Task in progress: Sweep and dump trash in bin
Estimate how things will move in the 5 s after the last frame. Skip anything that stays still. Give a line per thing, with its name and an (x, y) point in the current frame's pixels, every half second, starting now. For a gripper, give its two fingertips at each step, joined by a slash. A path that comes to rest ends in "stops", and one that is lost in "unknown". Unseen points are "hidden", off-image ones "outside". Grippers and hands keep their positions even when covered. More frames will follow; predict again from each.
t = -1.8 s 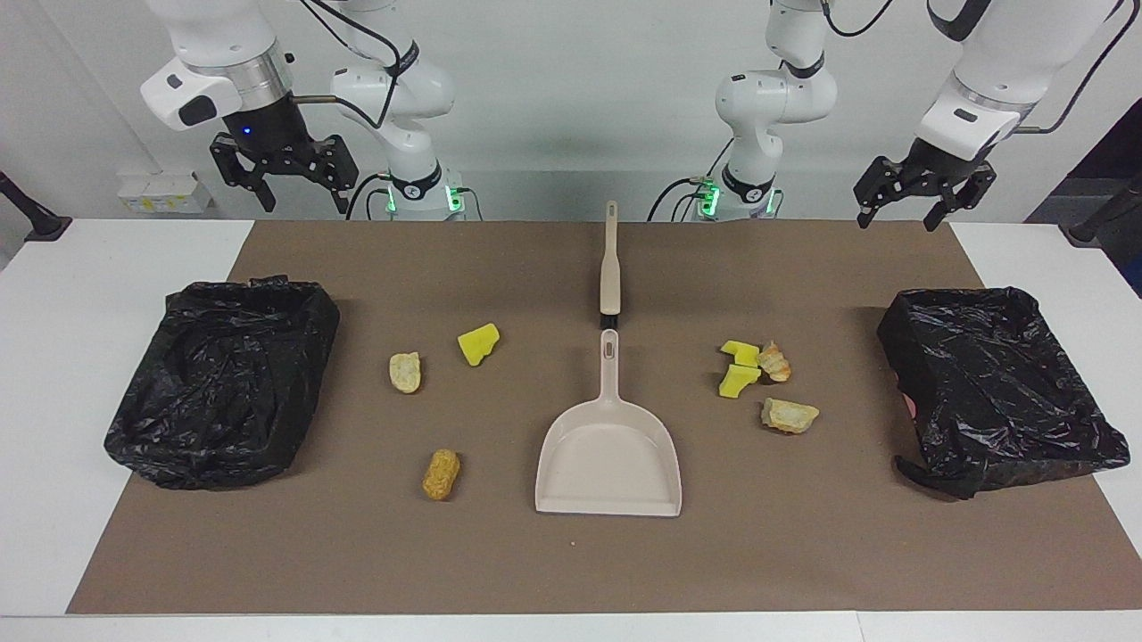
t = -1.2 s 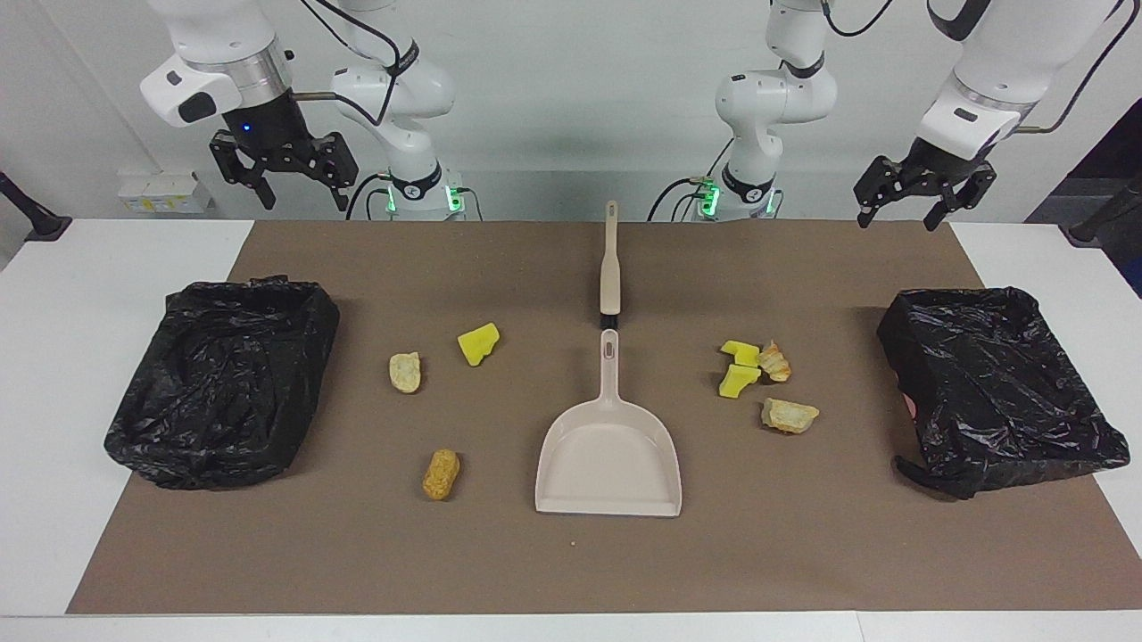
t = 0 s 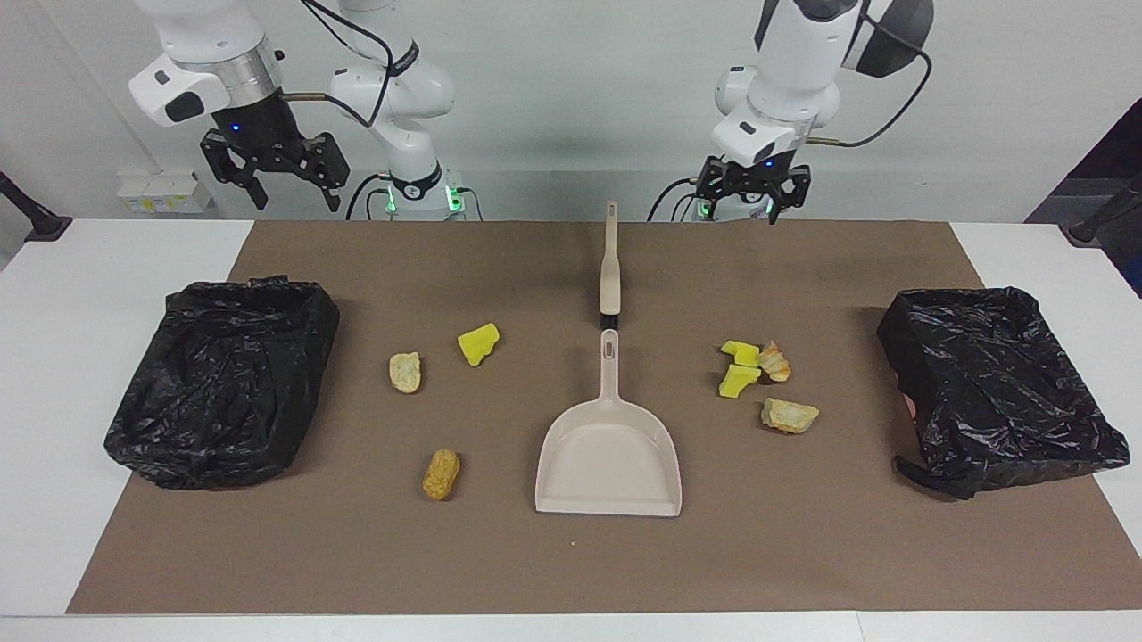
beige hand brush: (610, 271) (610, 271) (610, 271) (610, 271) (612, 274) (644, 282) (725, 295) (810, 330) (864, 385) (840, 390) (830, 381)
robot's left gripper: (681, 219)/(735, 223) (610, 233)/(656, 235) (592, 240)/(633, 244) (596, 242)/(626, 244) (607, 247)/(618, 248) (650, 243)/(662, 244) (748, 253)/(762, 253) (838, 299)/(854, 299) (844, 348)/(859, 348) (812, 339)/(826, 341) (823, 339)/(837, 340)

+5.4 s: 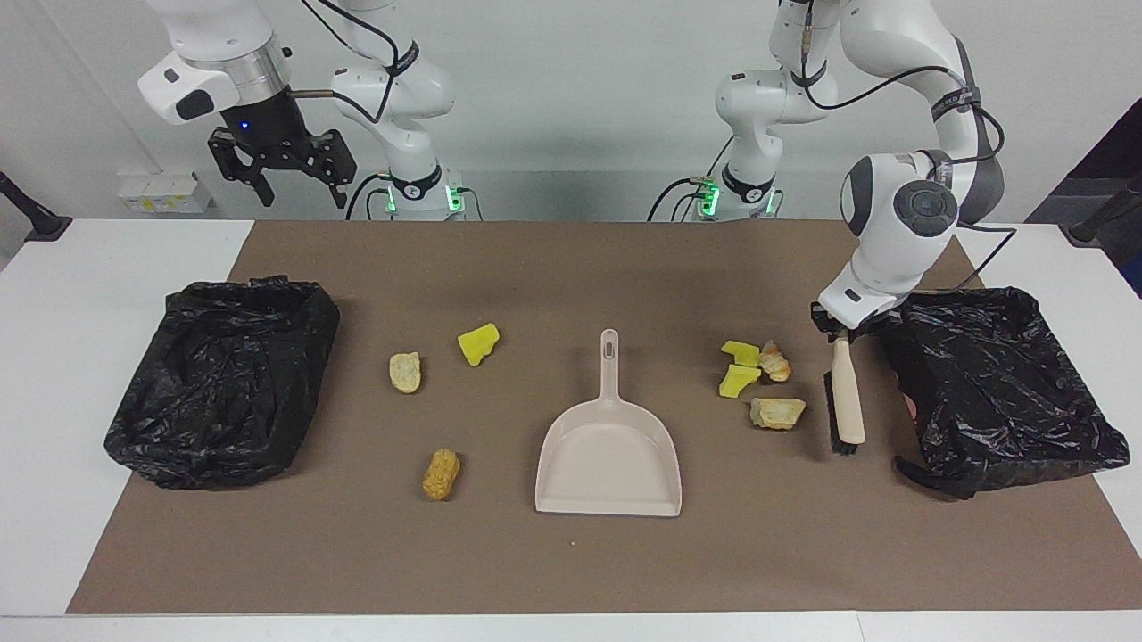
beige hand brush: (844, 383) (844, 383) (846, 383) (846, 382) (846, 381) (848, 380) (848, 380) (848, 380) (851, 377) (843, 366) (824, 355)
beige dustpan: (608, 444) (608, 444) (608, 444) (608, 444) (608, 444) (608, 444) (610, 445) (613, 445) (607, 447) (588, 444) (581, 429)
robot's left gripper: (833, 339)/(847, 340) (835, 339)/(849, 340) (837, 338)/(851, 339) (835, 338)/(850, 339) (839, 337)/(854, 338) (837, 335)/(852, 337) (837, 335)/(852, 336) (838, 335)/(852, 336) (839, 336)/(853, 336) (821, 331)/(834, 330) (802, 319)/(815, 318)
robot's right gripper: (272, 202)/(340, 204) (297, 205)/(364, 208) (379, 257)/(444, 260) (473, 320)/(534, 324) (546, 353)/(602, 357) (573, 383)/(625, 386) (597, 386)/(645, 387) (602, 392)/(629, 393) (597, 396)/(614, 397) (547, 387)/(565, 382) (526, 392)/(536, 379)

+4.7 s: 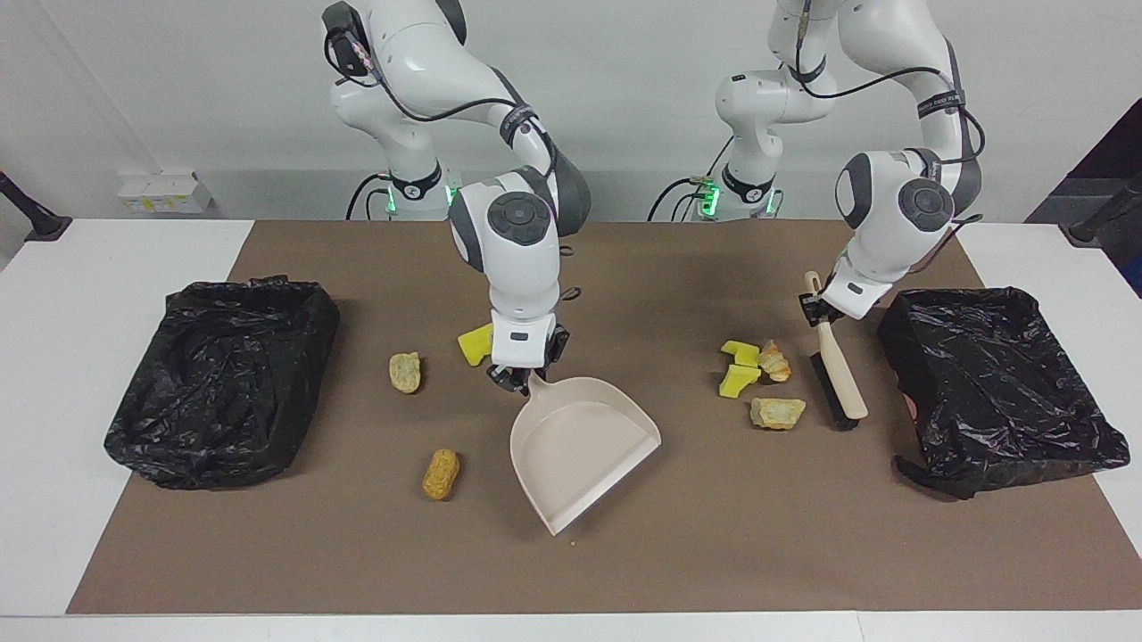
beige hand brush: (835, 358) (814, 352) (759, 350) (718, 348) (669, 338) (709, 356) (752, 408) (717, 404) (649, 372) (630, 360) (708, 302)
beige dustpan: (576, 440) (585, 420) (575, 396) stops
yellow sponge piece: (740, 353) (740, 353) (699, 353) (661, 358) (608, 366) (585, 369) (585, 369) (582, 368) (579, 367) stops
yellow sponge piece: (737, 380) (737, 380) (717, 380) (675, 389) (642, 388) (636, 385) (646, 383) (644, 383) (625, 380) (603, 382) (603, 382)
small golden croissant: (774, 362) (774, 362) (731, 360) (689, 362) (644, 361) (627, 360) (626, 362) (626, 362) (611, 359) stops
pale bread chunk: (776, 414) (776, 414) (745, 420) (720, 430) (705, 435) (701, 436) (701, 435) (680, 429) (615, 412) (594, 415) (594, 416)
robot's left gripper: (813, 324)/(826, 323) (785, 321)/(797, 320) (736, 319)/(748, 317) (681, 320)/(693, 319) (632, 306)/(644, 307) (699, 308)/(713, 308) (739, 368)/(753, 369) (678, 352)/(691, 353) (619, 328)/(632, 329) (629, 317)/(641, 315) (686, 258)/(699, 256)
robot's right gripper: (525, 392)/(539, 382) (526, 391)/(534, 376) (522, 392)/(524, 376) (523, 400)/(523, 385) stops

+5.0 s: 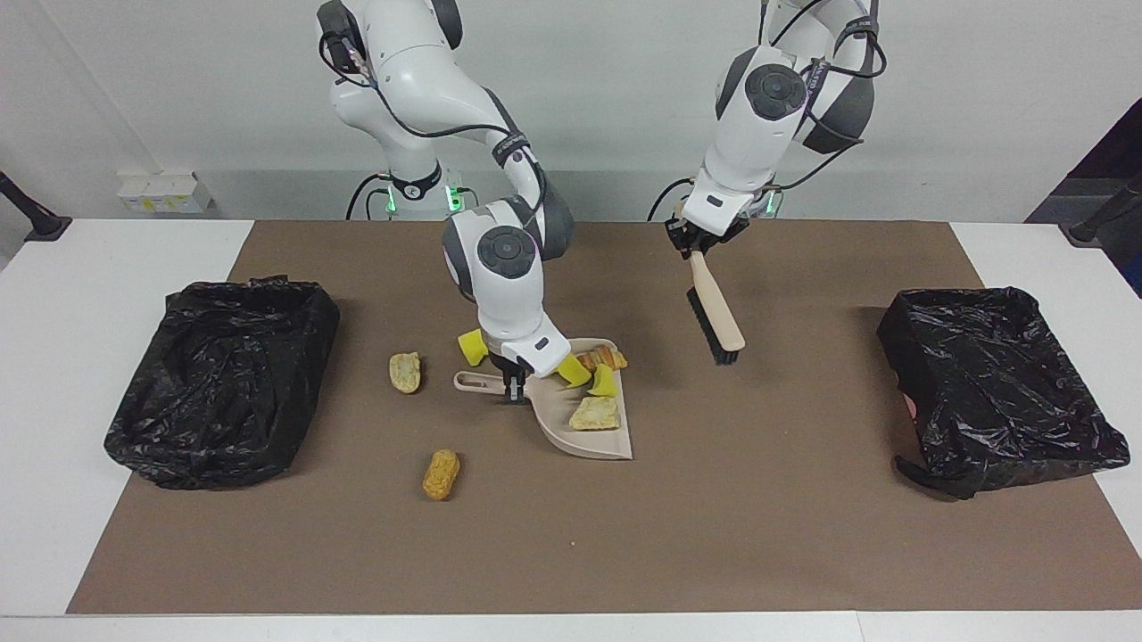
beige hand brush: (712, 300) (700, 291) (667, 285) (655, 290) stops
beige dustpan: (569, 396) (568, 396) (522, 400) (464, 403) (273, 347) (202, 322) (176, 328) (171, 341) (164, 337) (136, 311) (131, 305)
yellow sponge piece: (571, 369) (569, 369) (526, 368) (471, 367) (291, 315) (216, 291) (195, 296) (199, 311) (215, 320) (231, 323) (246, 317)
yellow sponge piece: (603, 382) (601, 382) (562, 385) (507, 387) (322, 335) (245, 314) (227, 327) (230, 349) (248, 367) (239, 364) (239, 362)
small golden croissant: (603, 358) (601, 358) (568, 361) (520, 363) (342, 312) (265, 290) (245, 303) (245, 323) (254, 334) (269, 335) (269, 335)
pale bread chunk: (594, 416) (593, 416) (549, 420) (490, 422) (295, 368) (213, 342) (193, 353) (193, 372) (223, 391) stops
robot's left gripper: (686, 257)/(699, 255) (648, 244)/(660, 243) (639, 258)/(651, 257) (635, 267)/(648, 266) (646, 288)/(688, 281) (709, 307)/(753, 299) (806, 304)/(854, 298) (849, 270)/(903, 265) (862, 232)/(920, 229) (866, 224)/(925, 221) (863, 221)/(923, 218)
robot's right gripper: (516, 400)/(516, 385) (490, 405)/(490, 389) (417, 397)/(422, 381) (321, 379)/(330, 363) (201, 341)/(211, 325) (121, 305)/(134, 290) (102, 303)/(116, 288) (101, 306)/(117, 292) (107, 282)/(123, 269) (73, 258)/(90, 244) (62, 246)/(81, 233)

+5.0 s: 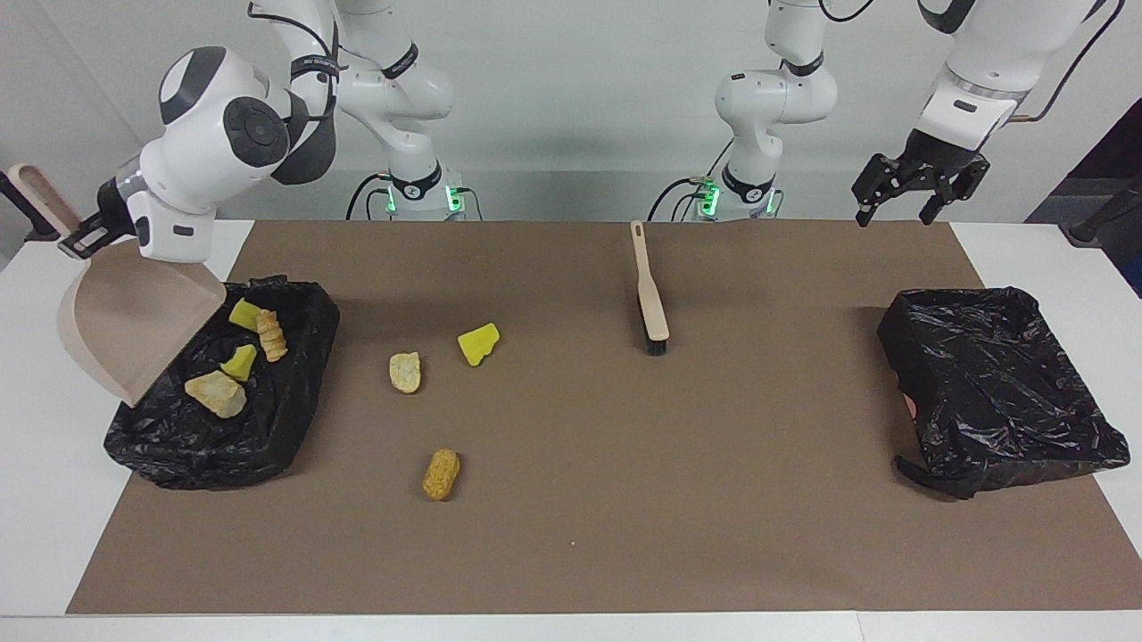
beige dustpan: (130, 305) (147, 313) (190, 342) (342, 404) (410, 427) (524, 450) (614, 455) (637, 450) (647, 447) (654, 442) (656, 441)
robot's right gripper: (64, 247)/(82, 234) (111, 271)/(129, 259) (193, 310)/(214, 300) (294, 338)/(315, 330) (421, 371)/(442, 367) (531, 397)/(550, 396) (605, 395)/(623, 395) (627, 393)/(645, 392) (638, 388)/(655, 387) (639, 389)/(655, 388) (637, 381)/(672, 378)

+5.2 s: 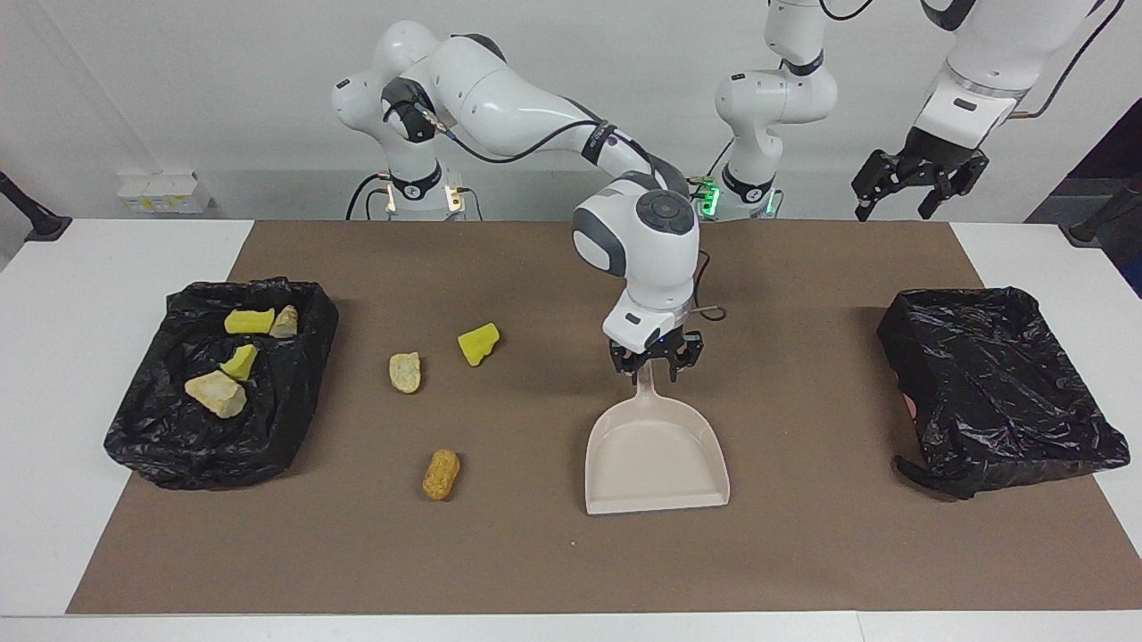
beige dustpan: (655, 442) (655, 442) (655, 442) (655, 442) (655, 442) (655, 442) (655, 442) (655, 442) (655, 443) (658, 450) (694, 448)
robot's left gripper: (865, 217)/(923, 214) (868, 221)/(927, 218) (861, 276)/(922, 274) (776, 341)/(836, 339) (675, 369)/(731, 368) (628, 368)/(677, 368) (625, 370)/(674, 370) (625, 374)/(673, 373) (638, 379)/(662, 379) (660, 385)/(677, 388) (734, 379)/(751, 388)
robot's right gripper: (638, 366)/(683, 363) (645, 308)/(694, 310) (630, 278)/(673, 276) (622, 248)/(663, 244) (625, 243)/(661, 238) (631, 246)/(653, 244) (632, 253)/(643, 252) (623, 247)/(627, 247) (620, 252)/(627, 252) stops

